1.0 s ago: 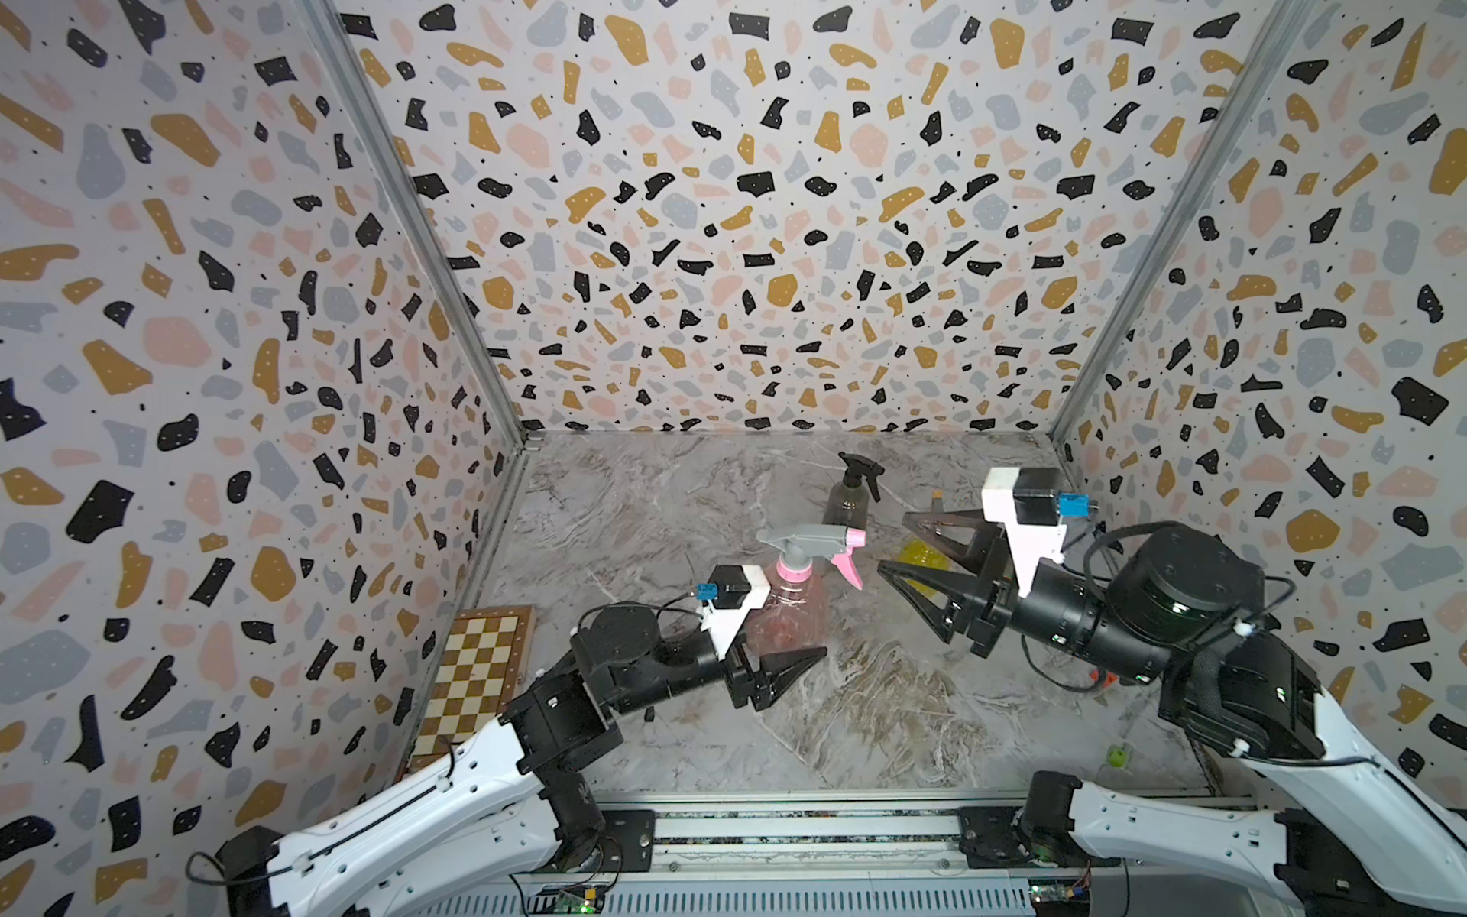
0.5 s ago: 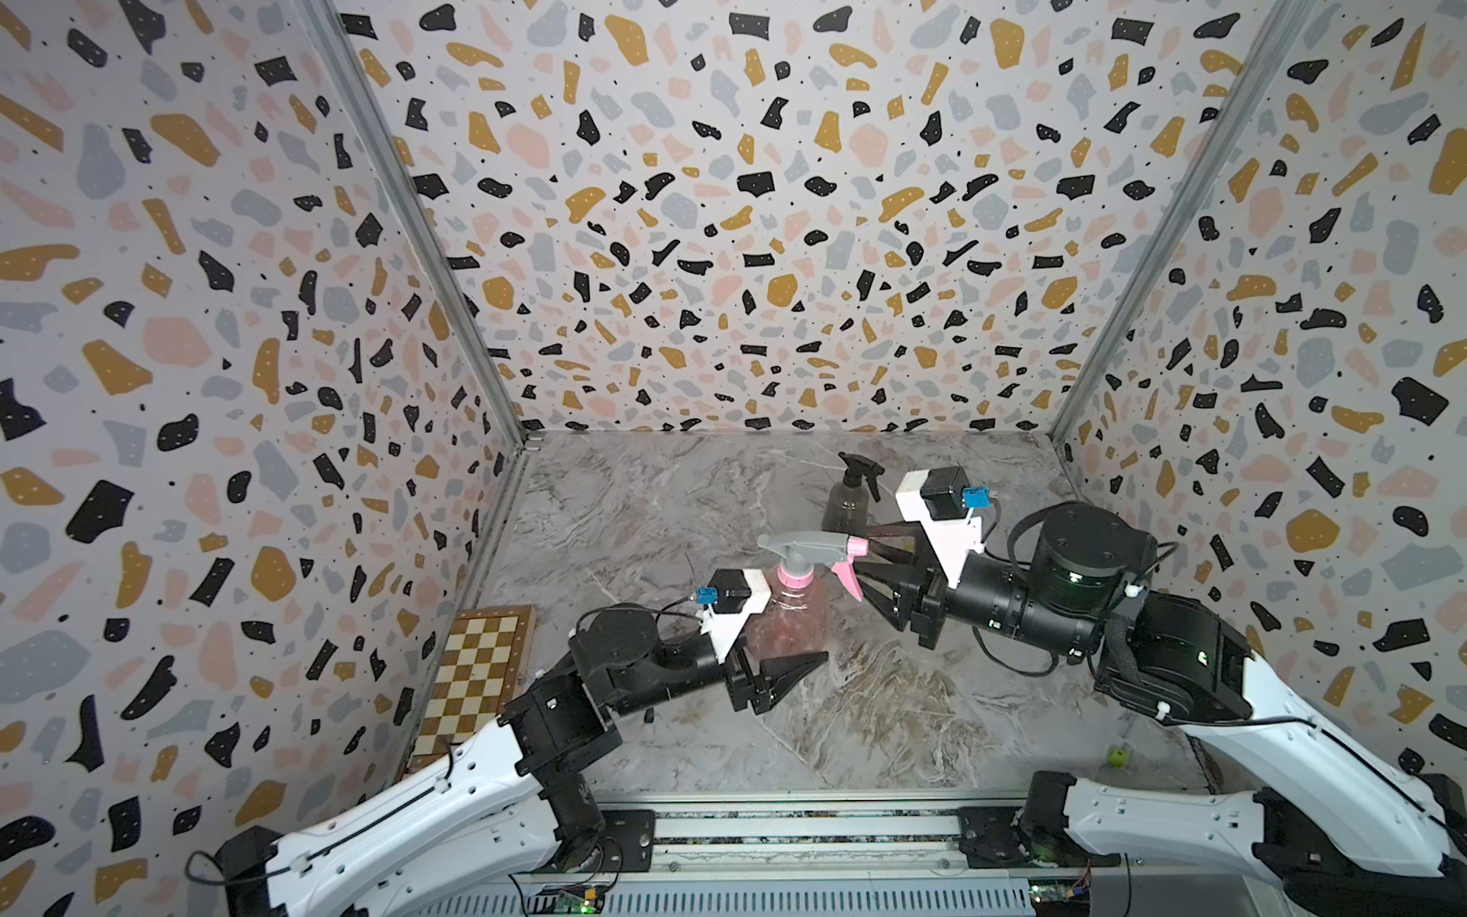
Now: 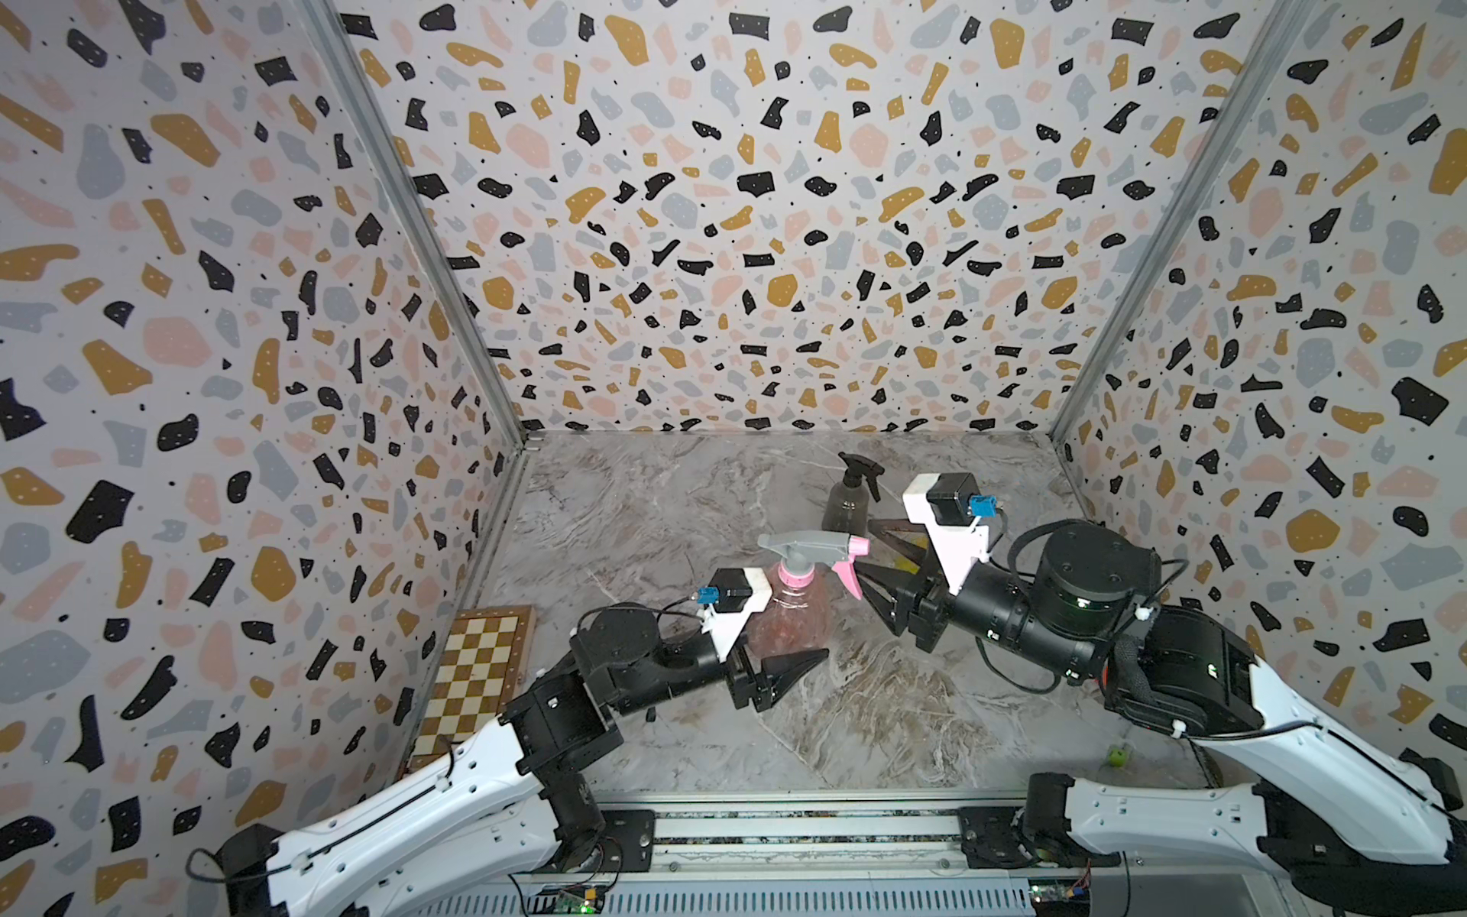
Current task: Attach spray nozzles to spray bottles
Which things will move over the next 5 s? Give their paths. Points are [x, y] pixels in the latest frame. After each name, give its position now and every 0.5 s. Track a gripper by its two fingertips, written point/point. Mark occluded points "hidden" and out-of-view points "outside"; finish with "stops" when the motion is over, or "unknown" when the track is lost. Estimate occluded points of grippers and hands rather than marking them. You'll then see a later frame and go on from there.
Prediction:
pink spray bottle with grey and pink nozzle: [793, 605] [780, 594] [776, 591] [785, 609] [789, 612] [783, 597] [779, 585] [778, 574] [777, 564] stops
robot's left gripper: [797, 592]/[826, 647] [792, 588]/[821, 646] [753, 580]/[791, 626] [795, 618]/[821, 672] [789, 610]/[817, 664] [777, 595]/[817, 657] [722, 583]/[775, 628] [671, 580]/[729, 609] [661, 580]/[718, 608] [665, 578]/[725, 606] [616, 527]/[684, 523]
robot's right gripper: [837, 567]/[865, 530] [834, 577]/[864, 513] [863, 564]/[904, 503] [802, 577]/[819, 518] [804, 571]/[812, 540] [807, 558]/[810, 548] [822, 500]/[828, 494] [790, 522]/[796, 518] [774, 528]/[795, 516] [784, 510]/[824, 490] [843, 543]/[890, 525]

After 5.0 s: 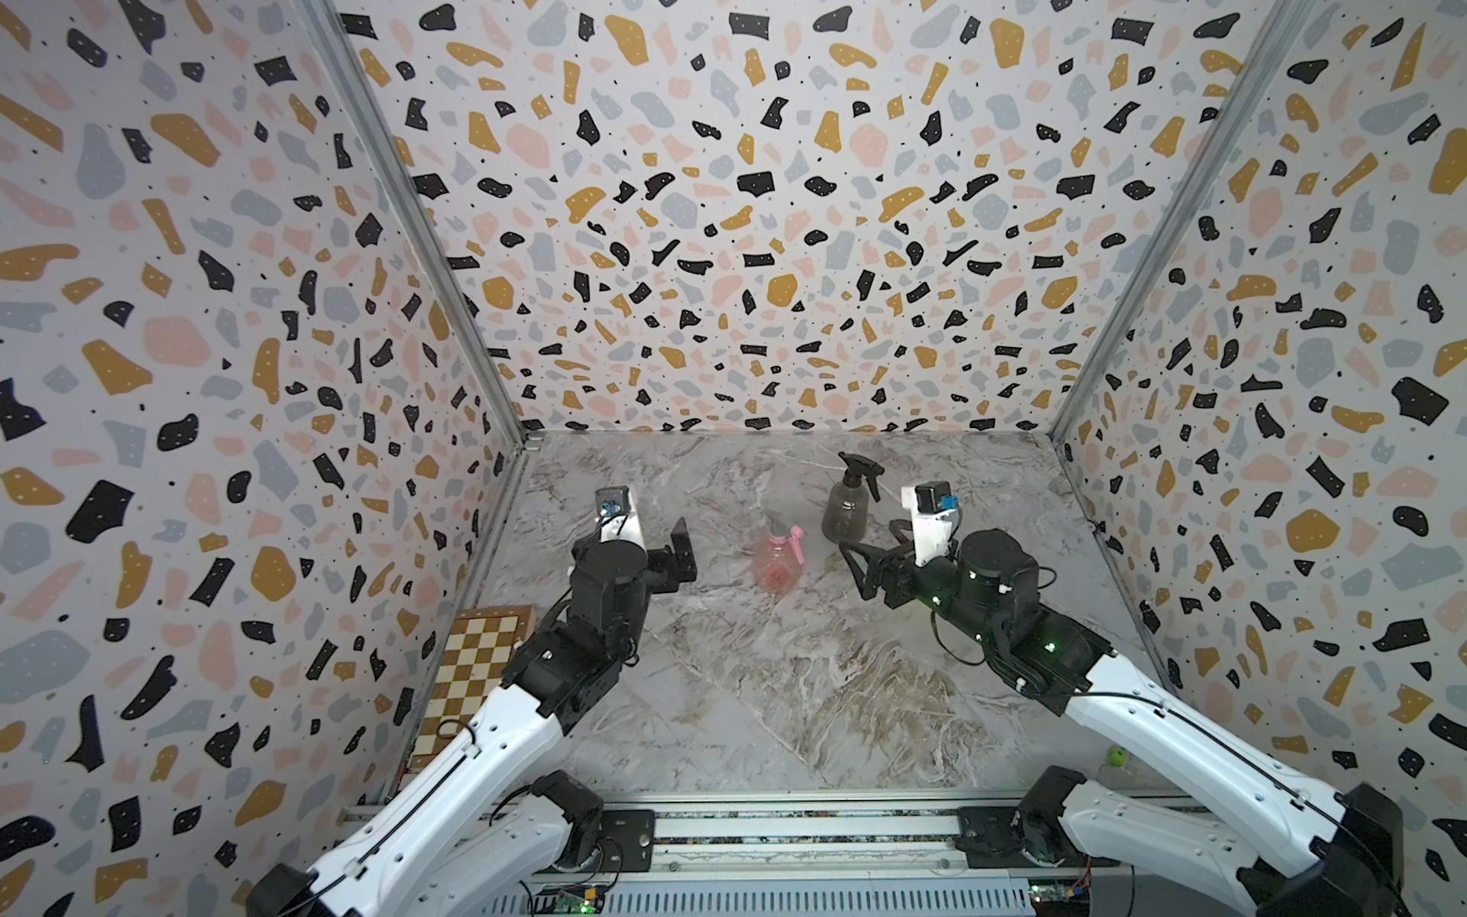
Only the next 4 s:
robot's left gripper: [616, 527]/[684, 523] [550, 566]/[611, 556] [560, 581]/[618, 572] stops
robot's right gripper: [843, 543]/[890, 525] [876, 534]/[931, 519] [893, 525]/[951, 520] [989, 529]/[1051, 553] [996, 568]/[1056, 583] [964, 561]/[1022, 565] stops

